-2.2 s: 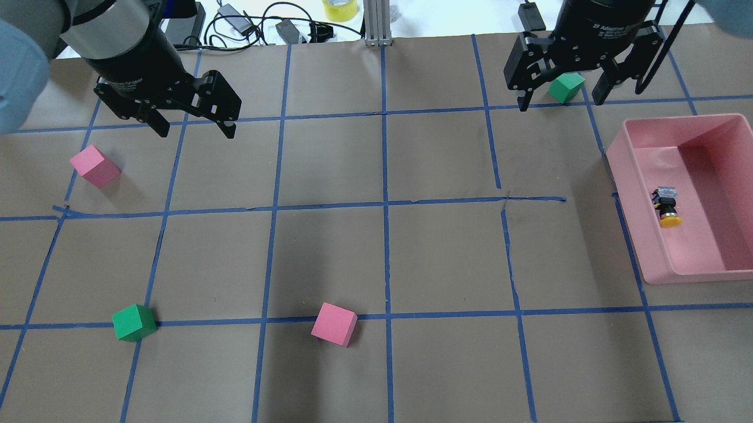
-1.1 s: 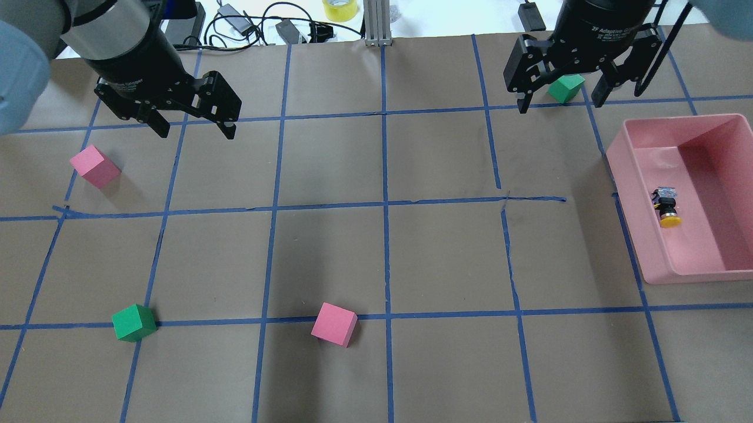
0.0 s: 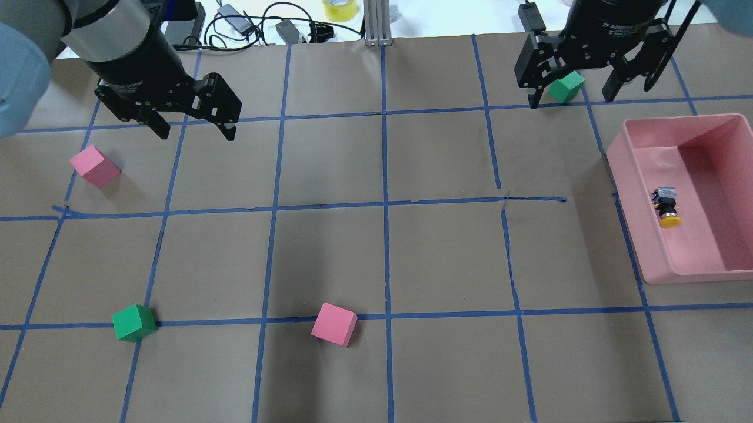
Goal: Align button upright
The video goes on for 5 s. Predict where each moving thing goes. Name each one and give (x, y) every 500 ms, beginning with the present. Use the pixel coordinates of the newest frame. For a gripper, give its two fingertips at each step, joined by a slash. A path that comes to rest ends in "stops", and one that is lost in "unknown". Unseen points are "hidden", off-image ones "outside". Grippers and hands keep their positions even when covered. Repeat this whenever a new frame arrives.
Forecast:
yellow-capped push button: (667, 207) (667, 207) (667, 207) (667, 207) (667, 207) (667, 207) (667, 207) (674, 208) (681, 210) (684, 179) (686, 147)
robot's right gripper: (535, 103)/(604, 98) (591, 86)/(660, 84) (676, 118)/(738, 120) (697, 159)/(750, 158) (681, 174)/(729, 175) (670, 188)/(717, 192) (667, 200)/(713, 203) (666, 206)/(704, 209) (677, 204)/(698, 205) (695, 182)/(718, 184) (705, 145)/(730, 145)

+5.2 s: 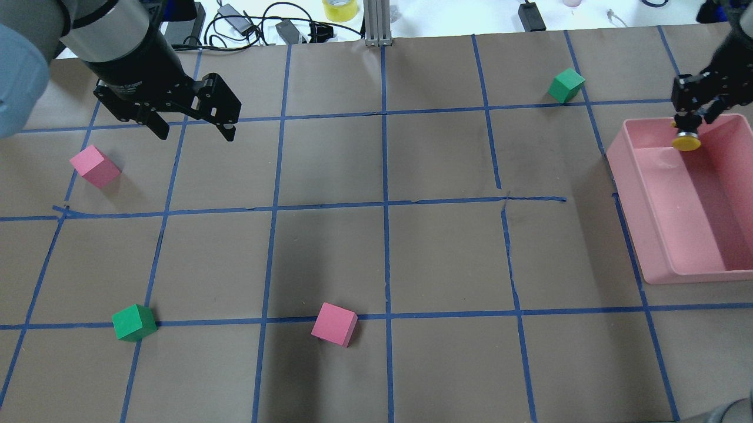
yellow-capped push button: (687, 132) (543, 126) (453, 133) (395, 147) (375, 159) (372, 161) stops
robot's left gripper: (168, 134)/(229, 135) (168, 134)/(229, 135) (168, 135)/(229, 136) (168, 135)/(229, 136) (167, 135)/(229, 136) (167, 135)/(228, 137) (167, 135)/(228, 138) (179, 155)/(238, 156) (210, 174)/(266, 173) (265, 184)/(315, 184) (296, 190)/(341, 192)
robot's right gripper: (674, 120)/(700, 118) (531, 116)/(553, 111) (439, 130)/(457, 124) (383, 144)/(400, 139) (367, 156)/(384, 152) (365, 158)/(382, 154) (356, 152)/(392, 143) (373, 155)/(416, 144) (437, 135)/(486, 129) (510, 119)/(566, 113) (528, 118)/(588, 112)

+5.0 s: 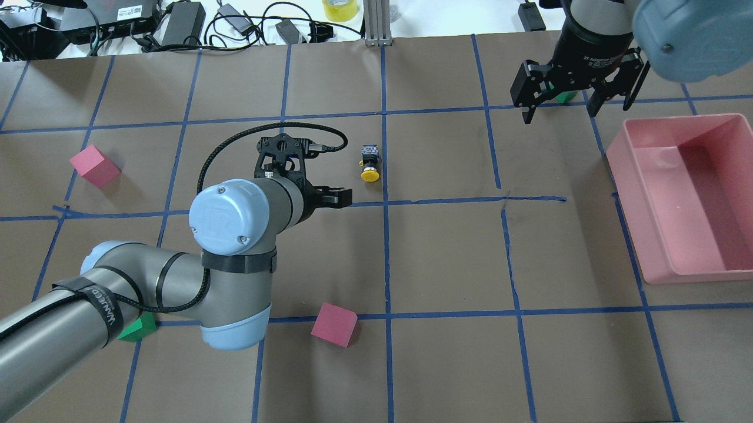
robot's left gripper: (295, 190)/(340, 192) (311, 188)/(352, 190) (332, 185)/(371, 187) (351, 188)/(390, 185) (357, 172)/(395, 172) (357, 171)/(393, 174) (354, 175)/(388, 178) (353, 173)/(385, 176) (359, 174)/(377, 176) (360, 170)/(377, 171) (362, 152)/(380, 154)

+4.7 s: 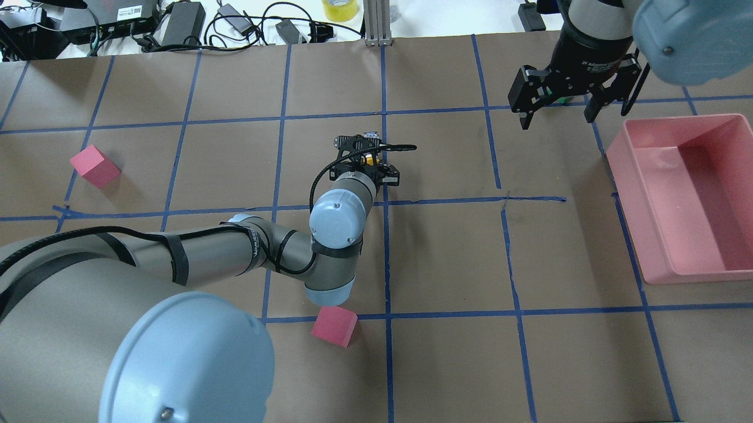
yellow-capped push button: (371, 150) hidden hidden (324, 132) (341, 148) (360, 165) (378, 175) (385, 182) (385, 188) stops
robot's left gripper: (361, 162)/(378, 163) (358, 150)/(376, 152) (334, 139)/(354, 139) (315, 139)/(335, 137) (310, 149)/(329, 145) (331, 171)/(349, 164) (374, 177)/(390, 166) (377, 186)/(392, 175) (377, 192)/(392, 181) (375, 195)/(394, 181) (351, 179)/(387, 154)

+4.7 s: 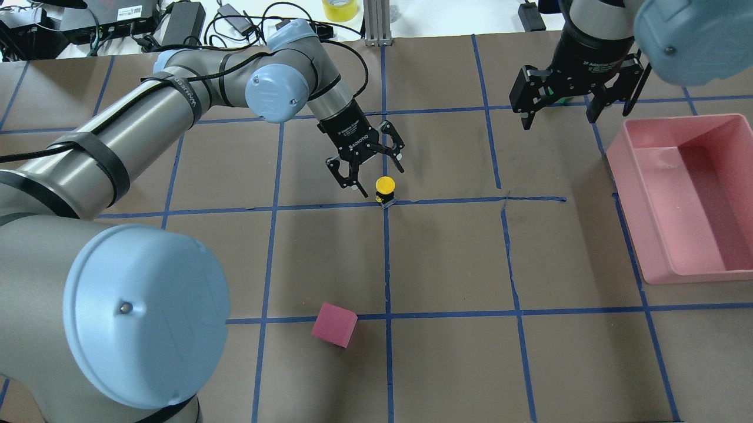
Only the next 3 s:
robot's left gripper: (369, 194)/(396, 175) (327, 165)/(367, 140) (245, 123)/(298, 115) (206, 132)/(263, 133) (194, 143)/(255, 144) (166, 131)/(229, 130) (165, 130)/(228, 130)

